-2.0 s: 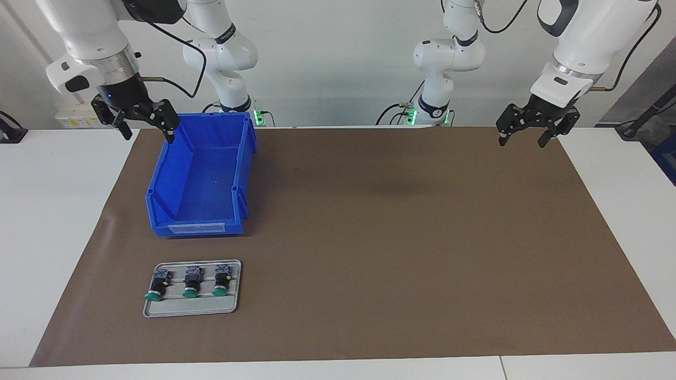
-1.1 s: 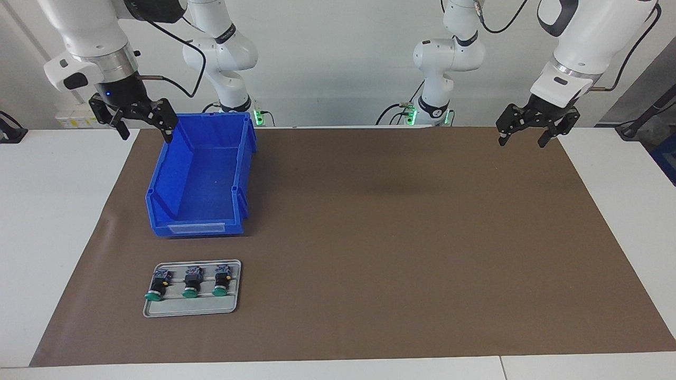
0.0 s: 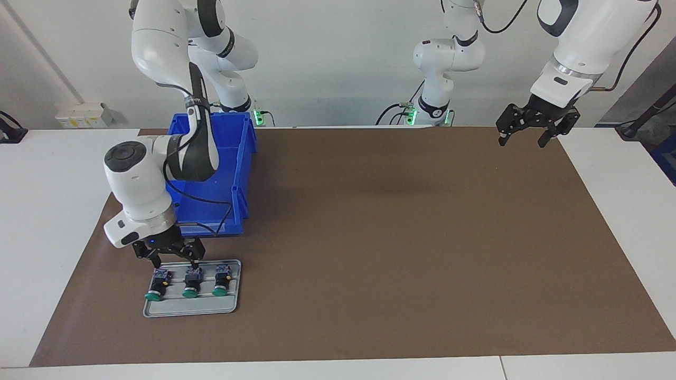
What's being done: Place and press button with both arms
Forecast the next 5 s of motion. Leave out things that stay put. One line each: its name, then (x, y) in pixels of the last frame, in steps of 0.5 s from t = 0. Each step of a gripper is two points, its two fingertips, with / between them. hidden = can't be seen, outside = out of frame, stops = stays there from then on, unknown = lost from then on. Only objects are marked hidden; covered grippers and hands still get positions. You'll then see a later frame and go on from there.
green-capped push button: (192, 282) (192, 282) (190, 282) (179, 280) (265, 252) (334, 225) (352, 215) stops
robot's left gripper: (504, 143)/(541, 143) (504, 143)/(541, 143) (504, 143)/(541, 143) (504, 143)/(541, 143) (504, 143)/(541, 143) (504, 143)/(541, 143) (504, 143)/(541, 143) (504, 143)/(541, 143) (504, 143)/(541, 143) (504, 143)/(541, 143) (485, 145)/(524, 149)
robot's right gripper: (160, 266)/(195, 267) (172, 281)/(205, 281) (183, 282)/(199, 282) (170, 270)/(185, 272) (264, 250)/(273, 260) (343, 218)/(345, 229) (353, 212)/(354, 222) (354, 208)/(357, 224) (312, 206)/(324, 227) (228, 207)/(254, 223) (153, 165)/(188, 174)

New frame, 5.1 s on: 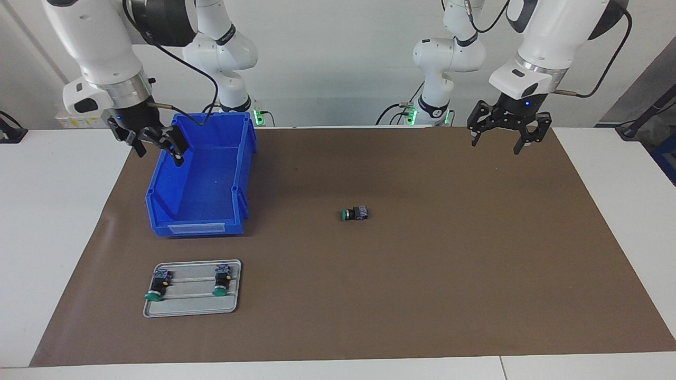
green-capped push button: (355, 213) (355, 213) (355, 213) (355, 213) (355, 214) (356, 215) (362, 217) (383, 220) (400, 220) (392, 215) (389, 208)
robot's left gripper: (476, 144)/(516, 151) (426, 161)/(458, 179) (376, 193)/(396, 214) (345, 206)/(356, 227) (345, 205)/(354, 225) (342, 211)/(346, 221) (357, 215)/(363, 225) (382, 215)/(389, 226) (395, 218)/(403, 229) (381, 209)/(388, 220) (382, 201)/(388, 212)
robot's right gripper: (144, 154)/(179, 163) (132, 129)/(170, 134) (134, 129)/(171, 135) (134, 129)/(172, 133) stops

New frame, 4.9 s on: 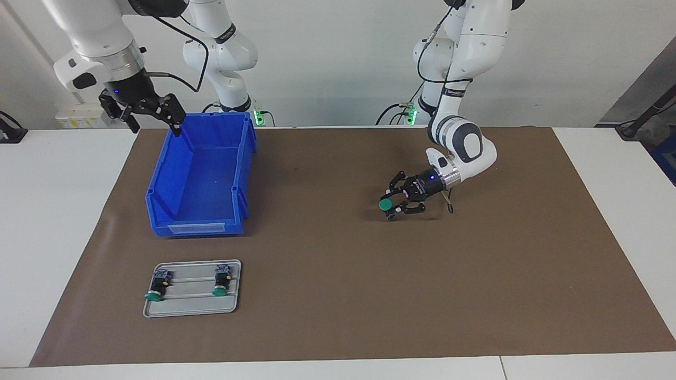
robot's left gripper: (381, 202)/(388, 212) (388, 195)/(394, 205) (396, 189)/(408, 208) (407, 191)/(415, 207) (418, 190)/(429, 206) (401, 190)/(413, 204) (405, 193)/(420, 206) (402, 192)/(416, 203) (409, 195)/(409, 195) (401, 197)/(401, 197) (392, 202)/(393, 202)

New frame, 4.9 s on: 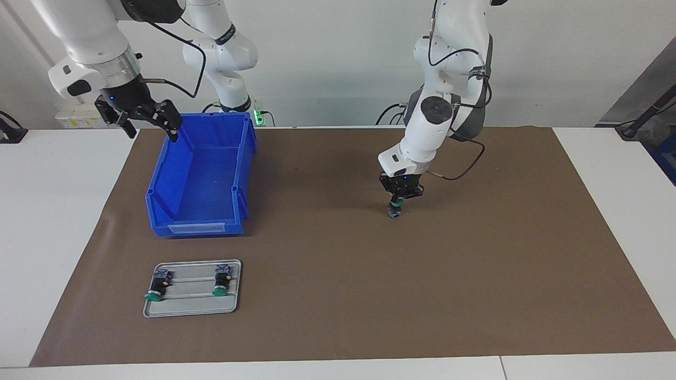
robot's left gripper: (392, 202)/(393, 202) (394, 202)/(394, 202) (412, 190)/(425, 194) (464, 175)/(497, 179) (506, 150)/(543, 152) (510, 144)/(548, 145) stops
robot's right gripper: (134, 136)/(173, 140) (132, 139)/(172, 142) (132, 139)/(172, 142) (189, 143)/(229, 144) (322, 171)/(356, 164) (377, 191)/(405, 181) (381, 208)/(406, 199) (384, 209)/(408, 200) (387, 210)/(405, 203) (391, 210)/(401, 206) (384, 213)/(396, 209)

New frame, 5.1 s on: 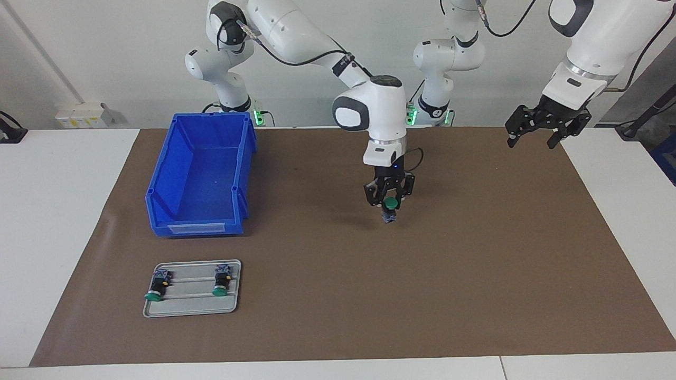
green-capped push button: (390, 209) (305, 201) (220, 192) (190, 190) (198, 192) (203, 194) (207, 196) stops
robot's right gripper: (373, 211)/(385, 209) (272, 201)/(288, 199) (186, 192)/(200, 189) (188, 191)/(201, 189) (197, 195)/(209, 193) (199, 197)/(212, 195) (183, 193)/(214, 189) (157, 169)/(191, 168) (120, 138)/(161, 140) (125, 139)/(166, 140) (130, 139)/(171, 140)

